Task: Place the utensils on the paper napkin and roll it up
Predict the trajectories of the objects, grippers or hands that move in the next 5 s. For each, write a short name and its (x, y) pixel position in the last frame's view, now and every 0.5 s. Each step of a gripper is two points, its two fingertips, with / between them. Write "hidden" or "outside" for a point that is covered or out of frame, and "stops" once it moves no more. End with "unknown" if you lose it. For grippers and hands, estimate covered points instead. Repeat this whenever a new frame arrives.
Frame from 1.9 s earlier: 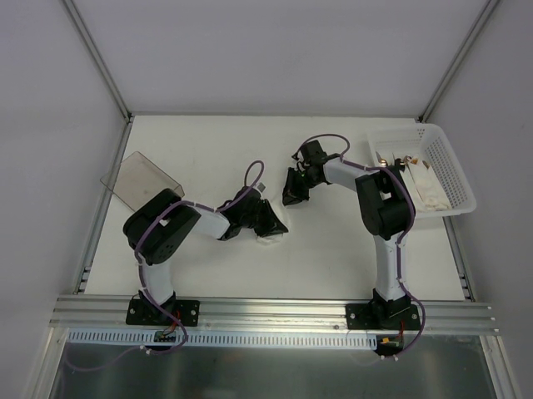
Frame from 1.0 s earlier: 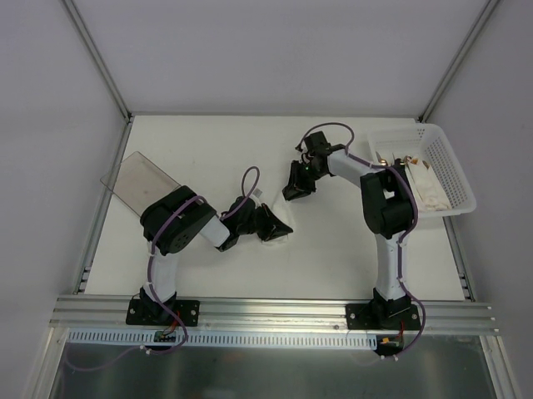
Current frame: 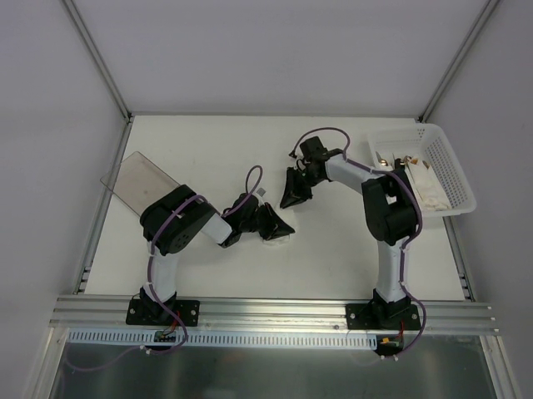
robot's left gripper: (292, 233)/(292, 233) (285, 234)/(289, 231) (272, 227)/(276, 226) (275, 232)/(276, 232) (272, 237)/(273, 236) (263, 244)/(264, 243) (271, 226)/(273, 225) (275, 231)/(276, 230) stops

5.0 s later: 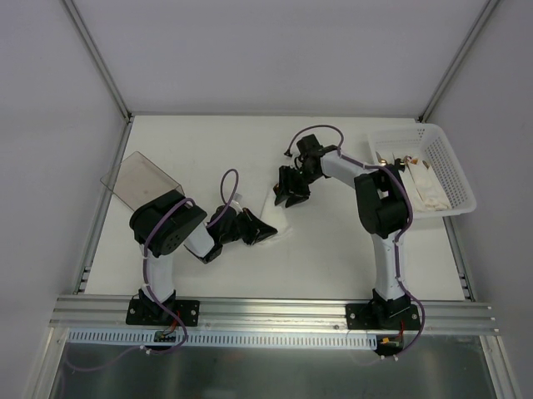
white napkin roll with copper utensils: (273, 215) (274, 216) (274, 216) (271, 215) (267, 212) (267, 210) (268, 207) (270, 206) (271, 202) (269, 200) (265, 205)
robot's left gripper: (275, 231)/(275, 231) (275, 231)/(275, 231) (275, 232)/(275, 231) (268, 231)/(274, 227) (247, 214)/(258, 209) (242, 219)/(254, 212) (240, 212)/(251, 207) (245, 202)/(252, 201) (248, 196)/(253, 202) (252, 190)/(254, 200) (251, 183)/(253, 196)
robot's right gripper: (276, 204)/(285, 206) (276, 208)/(281, 209) (278, 209)/(278, 209) (277, 209)/(277, 209) (274, 202)/(274, 202) (272, 201)/(272, 201) (270, 198)/(270, 198) (270, 196)/(270, 196) (270, 192)/(270, 192) (270, 191)/(270, 191) (264, 197)/(264, 197)

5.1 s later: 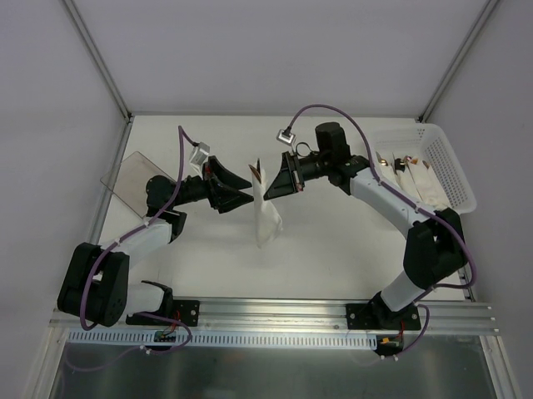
white napkin roll with copper utensils: (265, 206) (264, 205) (264, 205) (263, 206) (263, 207) (265, 205) (266, 204) (263, 199) (246, 170) (238, 163) (238, 163)
robot's left gripper: (251, 183)/(253, 196) (253, 188)/(253, 198) (261, 193)/(260, 200) (259, 193)/(257, 202) (260, 197)/(260, 199) (260, 195)/(260, 196) (260, 191)/(259, 194) (256, 186)/(256, 186) (234, 159)/(235, 160) (224, 154)/(224, 154) (226, 154)/(226, 154)
robot's right gripper: (264, 197)/(264, 197) (262, 197)/(262, 197) (261, 197)/(261, 197) (261, 197)/(261, 197) (261, 197)/(261, 197) (262, 194)/(262, 194) (265, 193)/(265, 193) (266, 189)/(266, 189) (279, 166)/(282, 168) (278, 156)/(284, 152) (270, 170)/(279, 162)

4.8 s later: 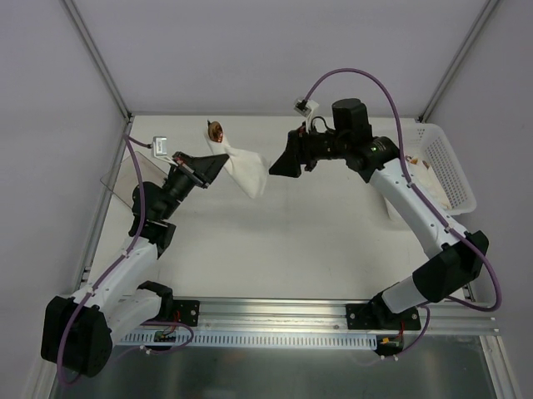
robot's right gripper: (270, 171)/(280, 162) (267, 166)/(272, 162) (268, 162)/(268, 162) (272, 160)/(274, 160) (256, 163)/(267, 151) (246, 176)/(256, 166) (239, 182)/(250, 172) (243, 173)/(249, 170) (241, 176)/(244, 175) (242, 178)/(243, 178) (247, 176)/(247, 176)

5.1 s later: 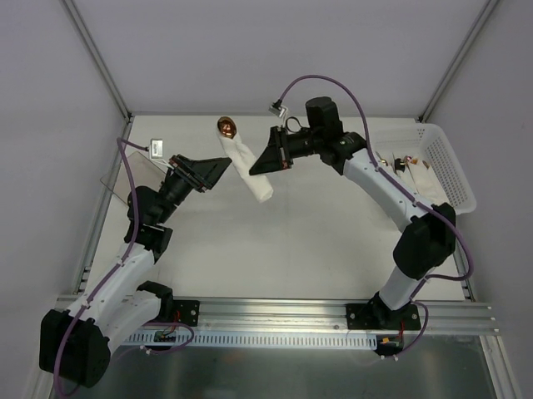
white napkin roll with copper utensils: (245, 160) (341, 128) (403, 154) (414, 167) (409, 173) (412, 170) (413, 166) (401, 171) (396, 179) (394, 184) (393, 186)
robot's left gripper: (222, 158)/(229, 158) (226, 158)/(240, 160) (247, 168)/(265, 173) (247, 172)/(265, 176) (247, 173)/(265, 177) (246, 173)/(264, 177) (245, 173)/(263, 177) (239, 174)/(259, 174) stops
robot's right gripper: (251, 172)/(251, 172) (343, 142)/(343, 142) (419, 162)/(419, 162) (419, 176)/(419, 176) (412, 183)/(412, 183) (413, 181)/(413, 181) (419, 174)/(419, 174) (403, 183)/(403, 183) (398, 190)/(398, 190) (395, 195)/(395, 195) (394, 199)/(395, 200)

